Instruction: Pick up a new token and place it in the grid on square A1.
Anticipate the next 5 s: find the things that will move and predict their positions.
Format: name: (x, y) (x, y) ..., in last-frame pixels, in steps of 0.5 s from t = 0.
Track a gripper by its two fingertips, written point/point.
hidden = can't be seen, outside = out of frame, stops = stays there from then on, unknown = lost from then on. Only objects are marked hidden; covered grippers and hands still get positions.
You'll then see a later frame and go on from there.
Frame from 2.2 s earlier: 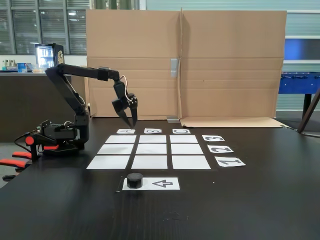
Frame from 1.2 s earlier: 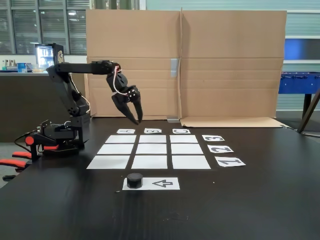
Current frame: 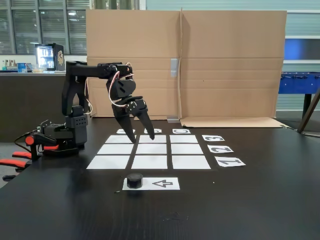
black robot gripper: (134, 143)/(153, 140) (132, 153)/(151, 152) (129, 164)/(149, 164) (127, 170)/(148, 171) (124, 175)/(145, 177) (124, 178)/(146, 181) (125, 178)/(148, 181) (126, 179)/(145, 182) (126, 179)/(145, 183) (126, 179)/(142, 181) (126, 179)/(142, 181)

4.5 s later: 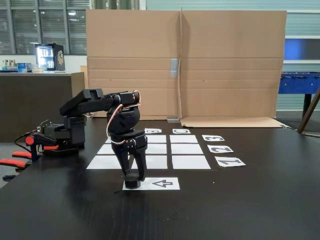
black round token: (133, 181) (133, 181) (132, 181) (132, 181) (131, 181) (133, 177) (140, 161) (138, 141) (118, 129) (107, 144) (105, 151)
black robot gripper: (126, 179)/(142, 181) (126, 179)/(142, 181) (125, 180)/(143, 182) (124, 180)/(142, 182) (123, 179)/(137, 182) (125, 176)/(139, 179) (132, 159)/(146, 161) (131, 140)/(145, 140) (112, 128)/(126, 127) (101, 143)/(114, 143) (98, 151)/(111, 150)

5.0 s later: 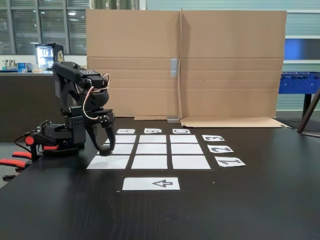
black round token: (105, 151) (106, 155) (106, 160) stops
black robot gripper: (98, 151)/(111, 150) (99, 154)/(112, 154) (99, 159)/(113, 159) (99, 159)/(113, 159) (98, 160)/(114, 161) (98, 156)/(118, 155) (98, 151)/(121, 149) (108, 130)/(129, 123) (116, 115)/(133, 100) (107, 113)/(120, 94) (100, 112)/(110, 90)

